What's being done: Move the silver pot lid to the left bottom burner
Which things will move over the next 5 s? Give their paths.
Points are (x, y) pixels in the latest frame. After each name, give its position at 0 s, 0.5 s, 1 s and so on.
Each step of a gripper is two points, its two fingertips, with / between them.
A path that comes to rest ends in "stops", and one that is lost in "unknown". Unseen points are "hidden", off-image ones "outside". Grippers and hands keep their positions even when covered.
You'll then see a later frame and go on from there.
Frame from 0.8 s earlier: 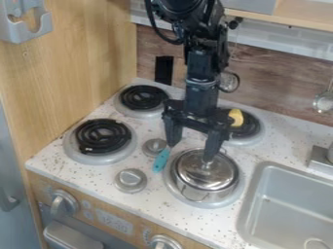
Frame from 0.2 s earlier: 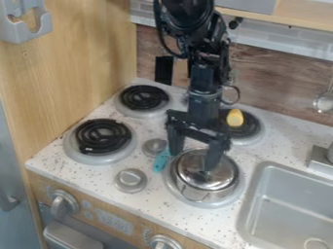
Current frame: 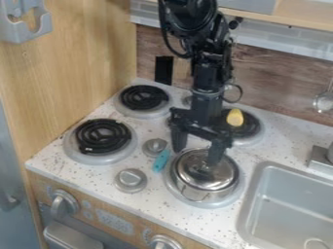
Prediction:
silver pot lid: (206, 169) (206, 169) (206, 169) (210, 162) (194, 121) (149, 125) (104, 129) (104, 135) (106, 136) (108, 135) (109, 135)
black robot gripper: (178, 152)/(211, 166) (186, 160)/(214, 173) (195, 166)/(213, 174) (202, 162)/(213, 166) (188, 123)/(197, 126) (144, 126)/(152, 128) (99, 129)/(108, 130) (98, 134)/(109, 136) (100, 134)/(111, 136) (92, 120)/(117, 126) (110, 99)/(144, 108)

